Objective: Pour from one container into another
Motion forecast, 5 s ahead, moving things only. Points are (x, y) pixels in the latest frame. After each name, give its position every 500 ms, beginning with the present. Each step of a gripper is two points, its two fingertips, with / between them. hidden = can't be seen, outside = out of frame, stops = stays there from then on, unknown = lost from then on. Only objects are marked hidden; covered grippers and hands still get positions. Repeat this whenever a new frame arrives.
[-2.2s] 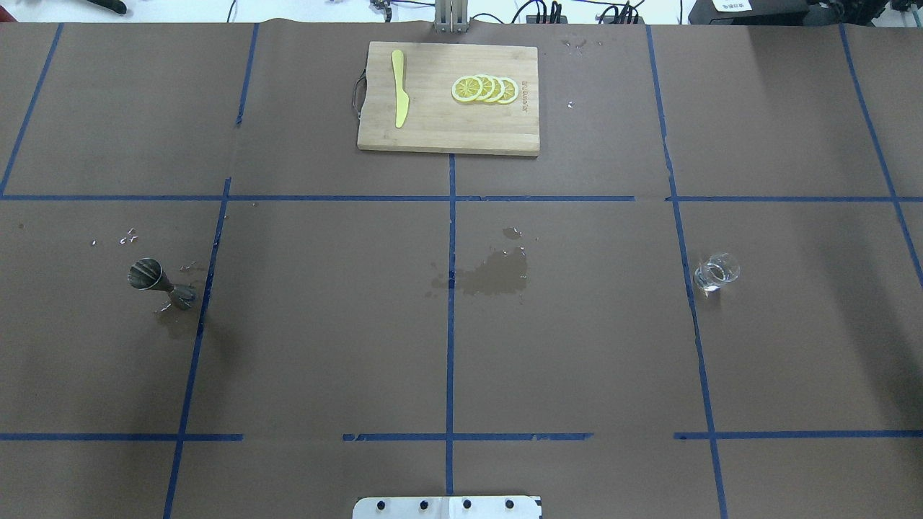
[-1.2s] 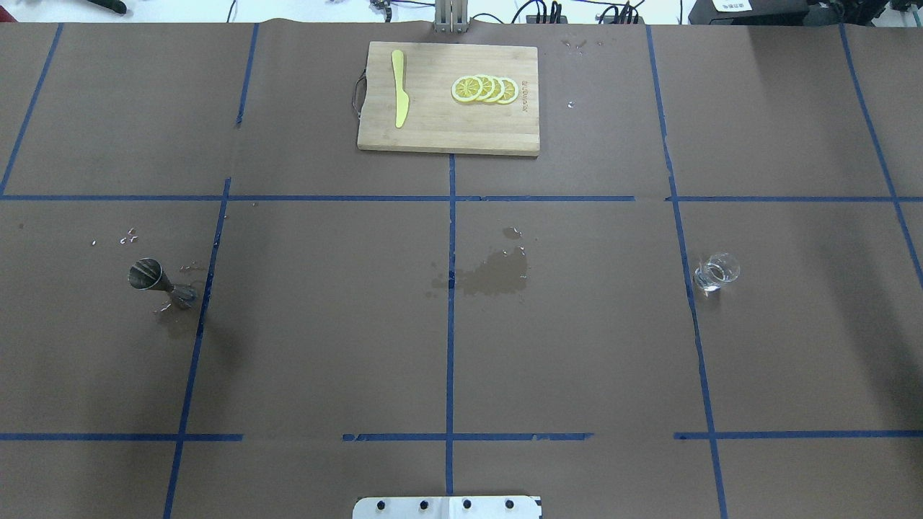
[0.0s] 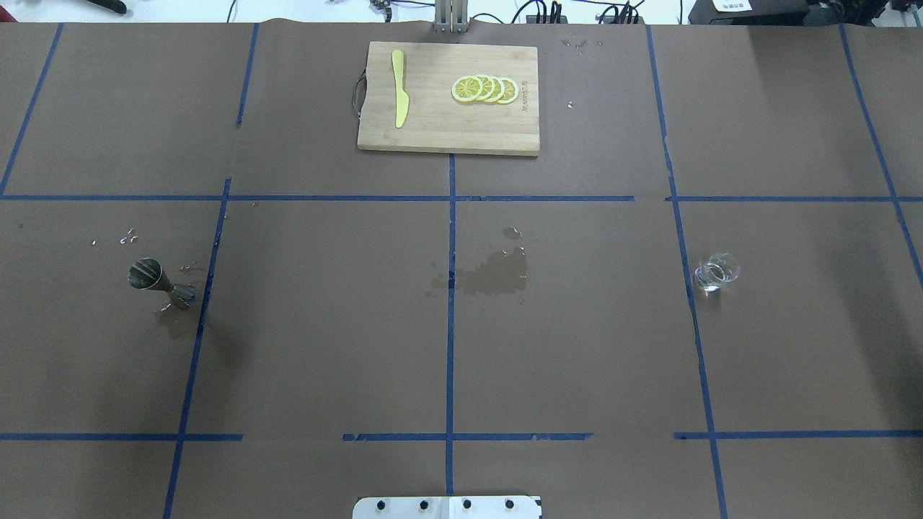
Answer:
robot's left gripper: outside outside outside outside (15, 166)/(61, 194) (91, 184)/(140, 204) (86, 209)/(144, 226) (89, 260)/(149, 273) (91, 285)/(153, 297) (111, 295)/(170, 305) (125, 300)/(182, 309)

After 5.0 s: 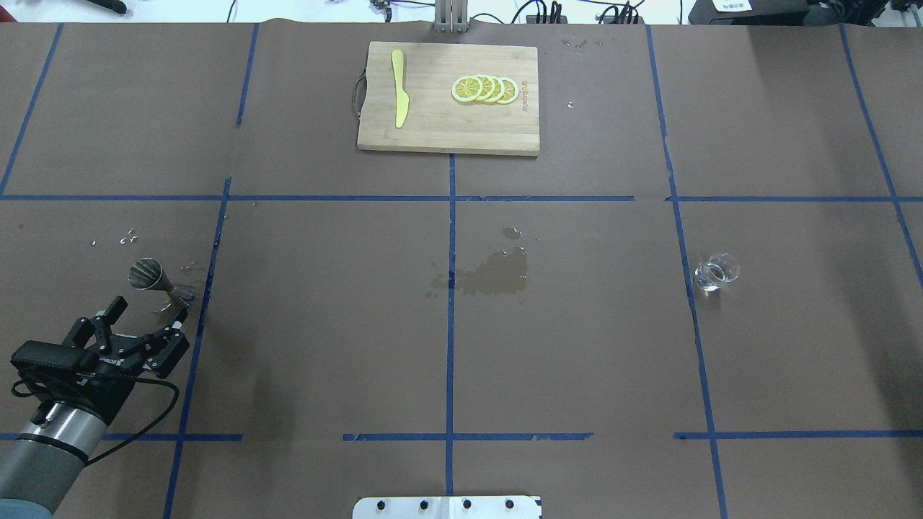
metal jigger: (160, 284) (160, 284) (160, 284) (160, 284) (160, 284) (160, 284) (160, 284) (164, 279) (183, 271) (205, 264) (226, 261)
robot's left gripper: (128, 301)/(185, 310) (136, 294)/(191, 302) (130, 284)/(186, 290) (137, 283)/(192, 289) (147, 281)/(197, 287) (158, 279)/(193, 283) (163, 278)/(190, 281) (171, 273)/(184, 275) (180, 262)/(193, 264) (214, 260)/(226, 262) (236, 257)/(249, 259)
robot's right gripper: outside outside outside outside outside outside outside outside outside (892, 207)/outside (783, 238)/(828, 233)

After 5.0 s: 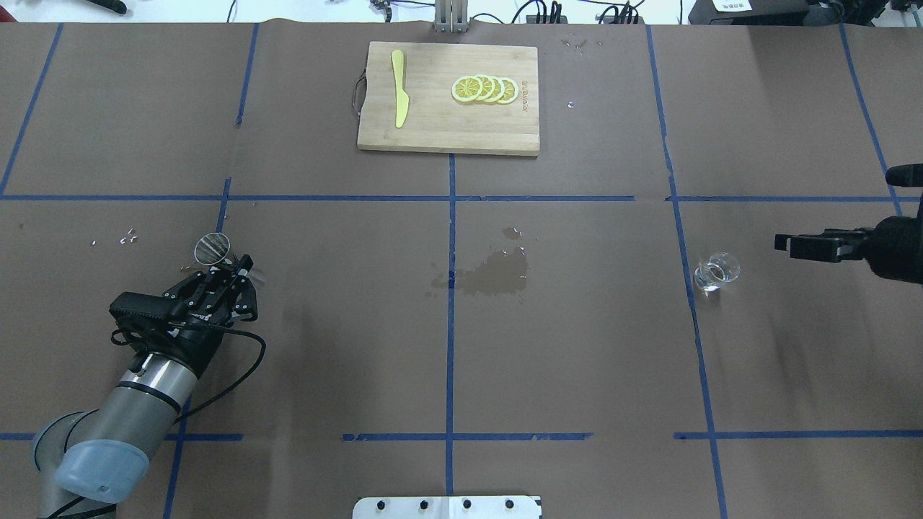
robot's right gripper: (776, 242)/(822, 237) (727, 271)/(778, 266) (718, 301)/(776, 291) (704, 308)/(761, 299) (699, 308)/(755, 300) (692, 309)/(746, 302) (693, 301)/(745, 295) (687, 290)/(738, 286) (686, 279)/(735, 275) (685, 272)/(733, 269) (684, 270)/(732, 267)

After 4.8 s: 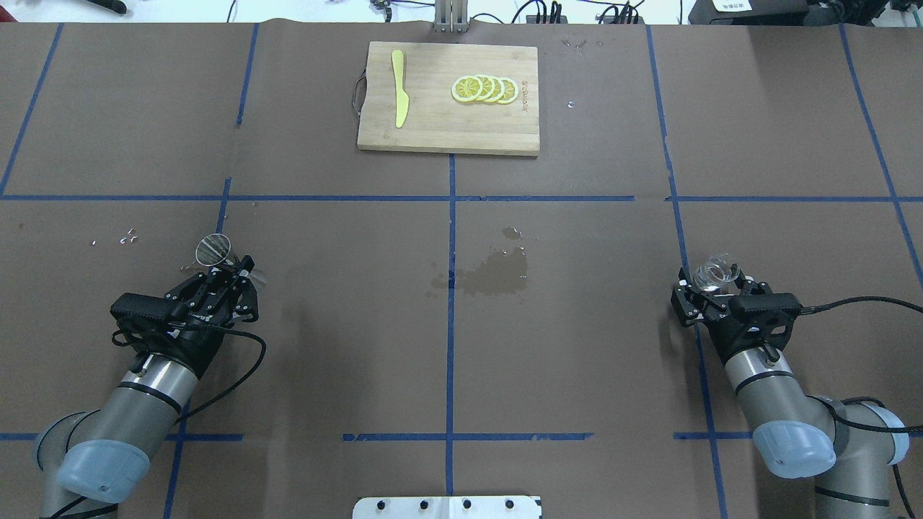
metal jigger: (228, 261) (228, 261) (229, 261) (238, 262) (291, 255) (337, 253) (379, 250) (423, 243) (443, 239) hidden hidden
small clear glass cup: (717, 272) (717, 272) (715, 272) (707, 267) (662, 242) (616, 220) (570, 206) (526, 197) (507, 192) (499, 191) (498, 193)
robot's left gripper: (240, 258)/(252, 260) (240, 259)/(252, 260) (240, 259)/(252, 260) (246, 258)/(258, 260) (298, 250)/(311, 253) (340, 245)/(353, 249) (383, 242)/(395, 247) (420, 236)/(433, 241) (442, 232)/(454, 237) (456, 231)/(468, 236) (461, 230)/(473, 235)
robot's right gripper: (683, 270)/(731, 267) (685, 270)/(732, 267) (690, 266)/(725, 264) (687, 257)/(715, 255) (646, 234)/(675, 229) (592, 217)/(623, 209) (543, 206)/(576, 196) (508, 200)/(543, 188) (493, 196)/(528, 182) (490, 198)/(523, 179) (490, 200)/(520, 178)

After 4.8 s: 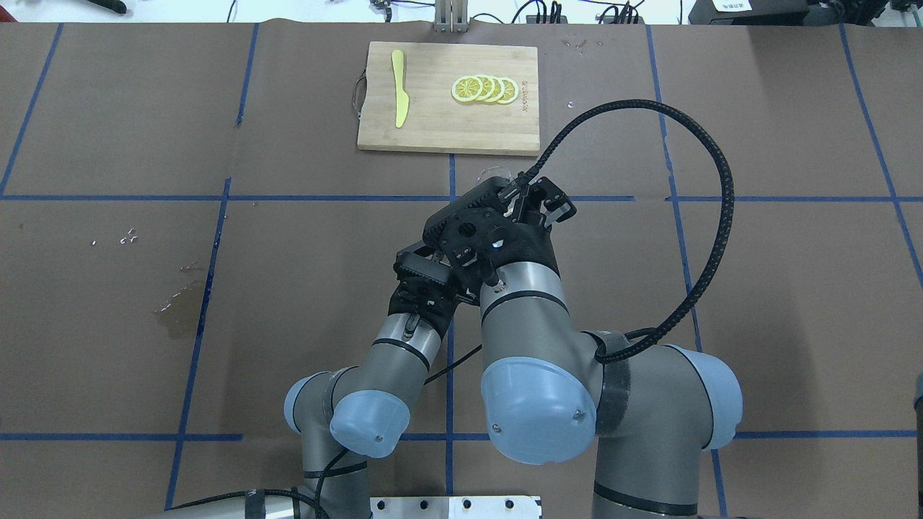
metal jigger: hidden hidden hidden hidden (463, 238) (463, 238) (463, 238) (463, 238) (463, 238) hidden (398, 232)
small clear glass cup: (498, 192) (498, 194) (495, 196) (494, 193) (491, 189) (490, 189) (492, 190) (491, 190) (488, 186) (490, 182) (527, 186)
robot's left gripper: (459, 231)/(471, 235) (461, 230)/(474, 235) (462, 230)/(474, 235) (462, 231)/(474, 236) (463, 232)/(475, 237) (464, 233)/(476, 238) (464, 233)/(477, 238) (465, 233)/(477, 237) (465, 232)/(477, 237) (464, 230)/(477, 235) (426, 226)/(439, 231)
robot's right gripper: (490, 199)/(522, 179) (491, 200)/(519, 178) (494, 203)/(519, 178) (499, 203)/(521, 176) (497, 197)/(517, 169) (498, 197)/(516, 168) (500, 197)/(516, 167) (502, 197)/(516, 166) (498, 193)/(513, 163) (488, 191)/(515, 167) (510, 187)/(546, 176)

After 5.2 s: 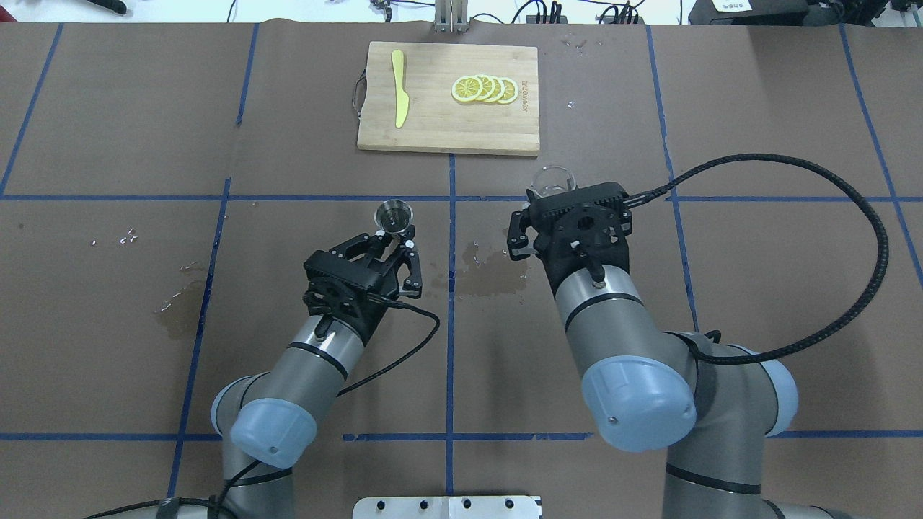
metal jigger: (398, 232) (277, 244) (172, 256) (148, 266) (146, 270) (149, 275) (154, 281) (155, 282) (156, 284) stops
small clear glass cup: (549, 190) (632, 211) (675, 218) (673, 216) (670, 215) (667, 214) (664, 213) (663, 212) (661, 211) stops
robot's left gripper: (402, 225)/(414, 229) (286, 236)/(298, 241) (189, 250)/(200, 254) (162, 262)/(173, 265) (157, 264)/(168, 267) (160, 268)/(171, 271) (167, 276)/(178, 279) (168, 278)/(179, 281) (169, 279)/(180, 283) (169, 280)/(181, 284) (161, 285)/(193, 296)
robot's right gripper: (533, 193)/(569, 185) (618, 212)/(652, 206) (652, 216)/(685, 210) (648, 216)/(681, 210) (646, 215)/(678, 209) (641, 214)/(674, 208) (639, 213)/(671, 207) (637, 212)/(670, 206) (635, 211)/(668, 206) stops

